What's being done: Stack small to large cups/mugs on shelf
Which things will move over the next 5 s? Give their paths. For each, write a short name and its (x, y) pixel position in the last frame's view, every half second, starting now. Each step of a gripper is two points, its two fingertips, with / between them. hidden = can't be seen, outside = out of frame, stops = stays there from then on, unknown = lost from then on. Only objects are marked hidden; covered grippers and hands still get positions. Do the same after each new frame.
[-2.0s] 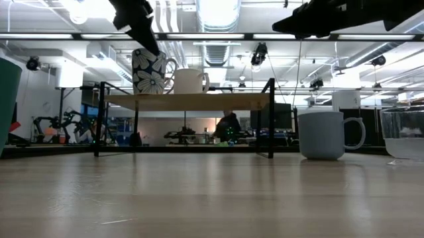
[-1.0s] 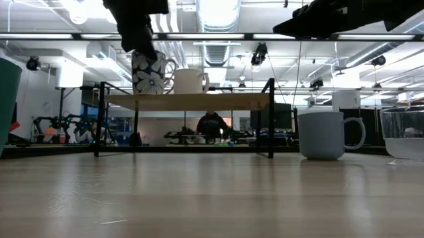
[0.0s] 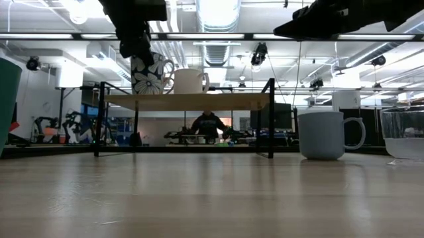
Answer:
robot's left gripper: (152, 62)/(152, 62) (156, 58)/(156, 58) (175, 48)/(175, 48) (166, 55)/(166, 55) (157, 60)/(157, 60) (158, 57)/(158, 57) (172, 35)/(172, 35) (173, 13)/(173, 13) outside outside outside
robot's right gripper: (273, 33)/(273, 33) (278, 32)/(278, 32) (302, 33)/(302, 33) (306, 32)/(306, 32) (306, 33)/(306, 33) (306, 33)/(306, 33) (307, 36)/(306, 37) (304, 45)/(304, 45) (312, 53)/(312, 53) (313, 32)/(313, 32) (313, 35)/(313, 35)

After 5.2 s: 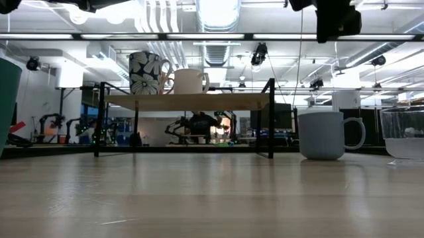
gray-blue mug: (325, 136) (325, 136) (325, 136) (325, 136) (325, 136) (325, 136) (325, 136) (325, 136) (325, 136) (324, 132) (322, 90)
robot's right gripper: (320, 44)/(320, 44) (324, 55)/(325, 57) (325, 59)/(332, 70) (321, 58)/(330, 72) (315, 63)/(324, 73) (318, 85)/(326, 89) (311, 112)/(319, 113) (311, 124)/(318, 124) (311, 125)/(315, 125) (312, 125)/(312, 125) (319, 82)/(319, 82)

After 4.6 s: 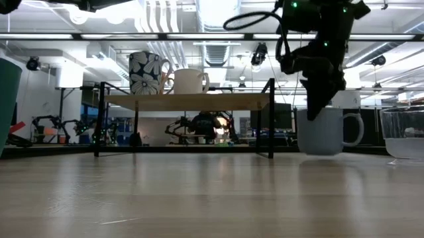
gray-blue mug: (324, 132) (322, 79) (302, 53) (270, 44) (253, 47) (244, 58) (238, 67) (240, 71) stops
robot's right gripper: (309, 121)/(309, 121) (318, 70)/(318, 70) (290, 27)/(290, 28) (257, 25)/(257, 25) (241, 33)/(241, 33) (233, 49)/(233, 49) (231, 54)/(231, 54) (233, 59)/(233, 59) (232, 62)/(232, 62) stops

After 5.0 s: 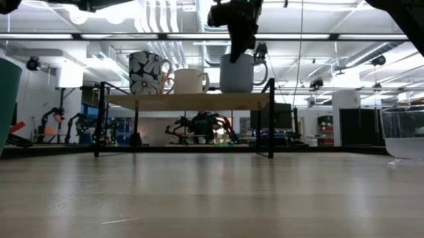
robot's right gripper: (233, 63)/(233, 63) (232, 62)/(233, 63) (232, 60)/(233, 63) (232, 31)/(233, 34) outside outside (284, 9)/(282, 12) (301, 14)/(298, 17) (313, 9)/(310, 12) outside/(312, 2) outside/(312, 1)

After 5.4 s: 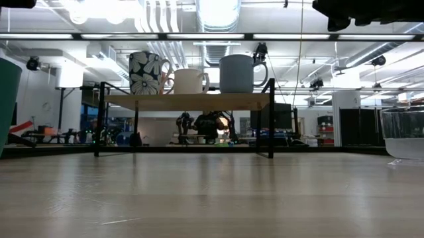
green cup: (3, 106) (3, 106) (3, 106) (0, 99) (79, 39) (163, 35) (185, 45) (185, 56) (185, 62) (184, 66) (184, 68)
robot's left gripper: outside outside outside outside outside (156, 5)/(156, 5) (176, 27)/(176, 27) (177, 42)/(177, 42) (176, 48)/(176, 48) (177, 51)/(177, 51) (176, 53)/(176, 53)

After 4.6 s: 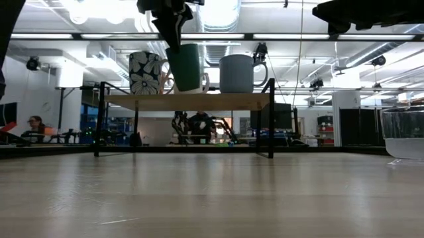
robot's left gripper: (177, 52)/(177, 52) (177, 53)/(177, 53) (177, 53)/(177, 53) (180, 53)/(180, 53) (179, 56)/(179, 56) (179, 56)/(179, 56) (180, 57)/(179, 57) (182, 57)/(181, 58) stops

